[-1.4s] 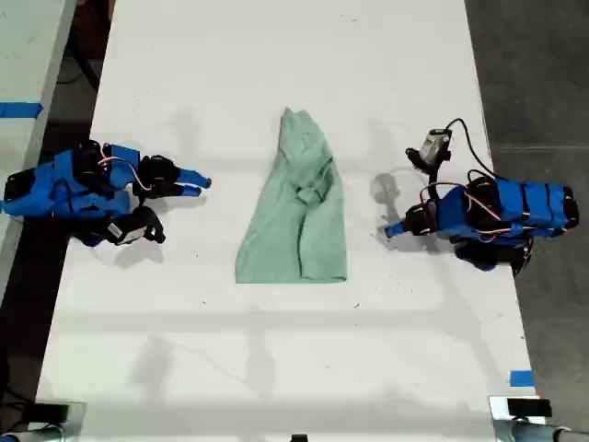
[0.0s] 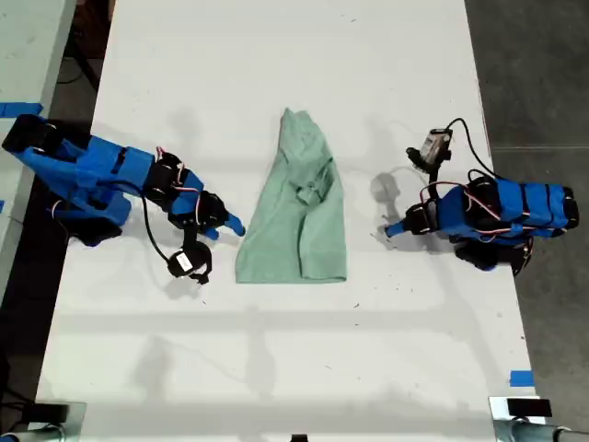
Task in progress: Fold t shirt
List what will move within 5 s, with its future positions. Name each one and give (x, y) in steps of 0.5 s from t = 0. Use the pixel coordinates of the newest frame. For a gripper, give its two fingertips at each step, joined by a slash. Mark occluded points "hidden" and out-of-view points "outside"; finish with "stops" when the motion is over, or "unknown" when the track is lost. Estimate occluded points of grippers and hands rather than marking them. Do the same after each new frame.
robot's left gripper: (223, 237)/(239, 235) (241, 248)/(257, 247) (239, 254)/(253, 254) (245, 248)/(246, 248) (273, 233)/(274, 233) (307, 242)/(317, 244) (296, 234)/(305, 235) (193, 213)/(193, 213) (200, 220)/(203, 218) (202, 215)/(206, 213) (202, 215)/(206, 213)

